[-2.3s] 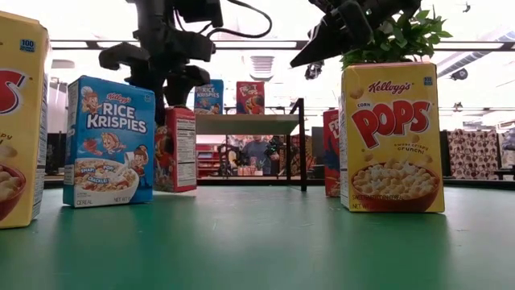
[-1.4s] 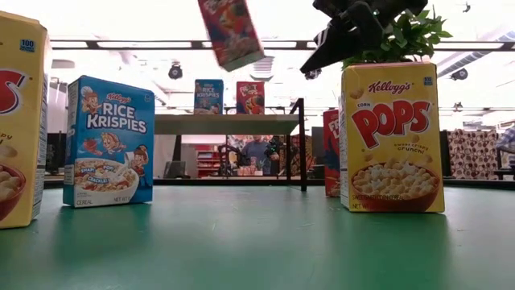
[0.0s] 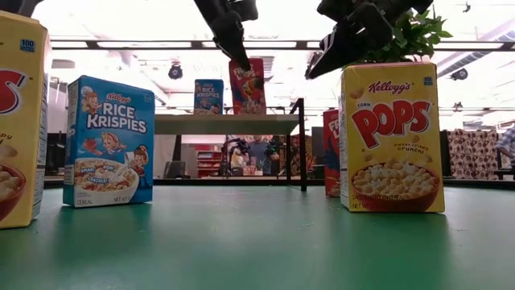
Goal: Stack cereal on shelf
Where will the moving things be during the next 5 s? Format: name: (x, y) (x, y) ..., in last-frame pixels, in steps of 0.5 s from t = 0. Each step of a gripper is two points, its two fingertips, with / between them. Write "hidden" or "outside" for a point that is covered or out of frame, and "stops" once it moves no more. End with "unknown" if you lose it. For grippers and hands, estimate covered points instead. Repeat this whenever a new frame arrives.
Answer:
robot's left gripper: (249, 69)/(249, 68) (250, 72)/(251, 71) (250, 75)/(251, 73) (252, 75)/(252, 73) (252, 69)/(252, 67) (241, 62)/(242, 56) (216, 28)/(216, 17) (131, 35)/(130, 23) (65, 41)/(56, 9) outside outside
robot's right gripper: (311, 76)/(311, 76) (311, 76)/(311, 76) (311, 76)/(311, 76) (311, 76)/(311, 76) (311, 76)/(311, 76) (311, 76)/(311, 76) (311, 76)/(311, 76) (301, 64)/(300, 64) (294, 56)/(294, 56) (288, 46)/(288, 46) (284, 39)/(284, 39)

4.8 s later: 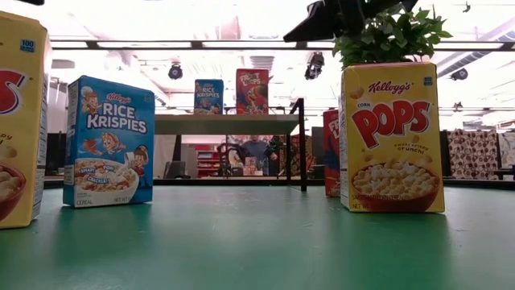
yellow Corn Pops box: (18, 120) (18, 120) (18, 120) (18, 120) (19, 119) (22, 72) hidden (223, 3) (210, 14) (188, 30) (167, 47)
robot's left gripper: outside outside outside outside outside outside outside outside outside (188, 10)/(186, 9) (163, 31)/(161, 32)
robot's right gripper: (284, 39)/(284, 39) (286, 42)/(286, 42) (286, 42)/(286, 42) (286, 42)/(286, 42) (286, 42)/(286, 42) (286, 43)/(286, 43) (287, 45)/(287, 45) (293, 54)/(293, 54) (294, 56)/(294, 56) (294, 56)/(294, 56) (297, 61)/(297, 61)

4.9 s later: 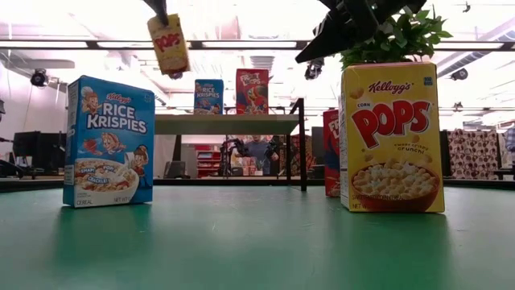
yellow Corn Pops box: (168, 44) (164, 59) (161, 74) (157, 89) (159, 90) (160, 92) (162, 94) stops
robot's left gripper: (170, 25)/(168, 25) (155, 56)/(151, 56) (159, 67)/(156, 67) (163, 72)/(159, 72) (164, 73)/(160, 73) (162, 74)/(159, 75) (166, 81)/(162, 83) (171, 68)/(168, 70) (181, 49)/(183, 42) (162, 89)/(164, 92) (165, 100)/(167, 104)

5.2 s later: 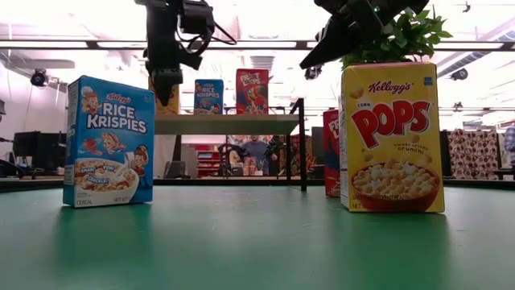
robot's left gripper: (164, 101)/(165, 105) (165, 102)/(167, 106) (167, 102)/(169, 106) (164, 103)/(166, 106) (157, 100)/(158, 104) (158, 92)/(160, 95) (180, 45)/(181, 45) (184, 31)/(182, 30) (185, 32)/(183, 32) stops
robot's right gripper: (302, 66)/(301, 66) (302, 66)/(301, 66) (302, 66)/(301, 66) (302, 66)/(302, 66) (302, 66)/(302, 66) (302, 66)/(302, 66) (306, 75)/(306, 75) (317, 67)/(317, 68) (340, 75)/(340, 75) (350, 89)/(352, 91) (346, 105)/(356, 115)

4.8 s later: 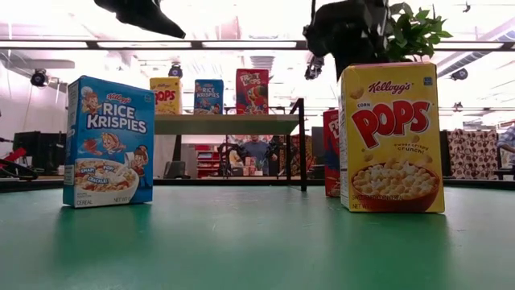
red Froot Loops box: (351, 153) (351, 153) (351, 153) (351, 153) (341, 132) (302, 73) (257, 44) (254, 70) (259, 83) stops
robot's right gripper: (347, 100)/(355, 108) (345, 103)/(356, 113) (352, 105)/(362, 114) (357, 120)/(364, 125) (353, 113)/(357, 118) (310, 36)/(313, 48) (260, 14)/(262, 22) (263, 54)/(262, 57) (265, 62)/(263, 65) (263, 62)/(261, 66) (264, 49)/(263, 54)

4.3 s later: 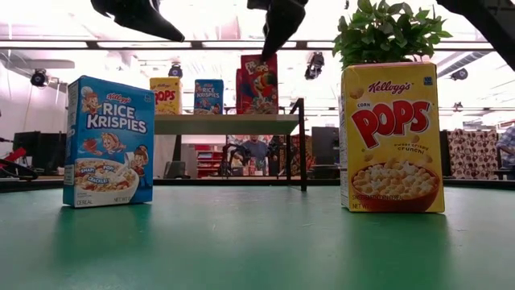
robot's left gripper: (183, 39)/(182, 39) (183, 39)/(182, 39) (183, 39)/(182, 39) (183, 39)/(182, 39) (183, 39)/(182, 39) (183, 39)/(182, 39) (183, 39)/(181, 39) (183, 39)/(181, 39) (183, 40)/(181, 40) (184, 41)/(182, 41) (194, 45)/(193, 45)
robot's right gripper: (262, 62)/(260, 65) (263, 56)/(261, 60) (274, 43)/(274, 48) (279, 58)/(279, 58) (277, 63)/(277, 63) (273, 65)/(273, 65) (269, 61)/(269, 61) (245, 42)/(245, 42) (230, 53)/(230, 53) (228, 42)/(228, 42) (240, 41)/(240, 41)

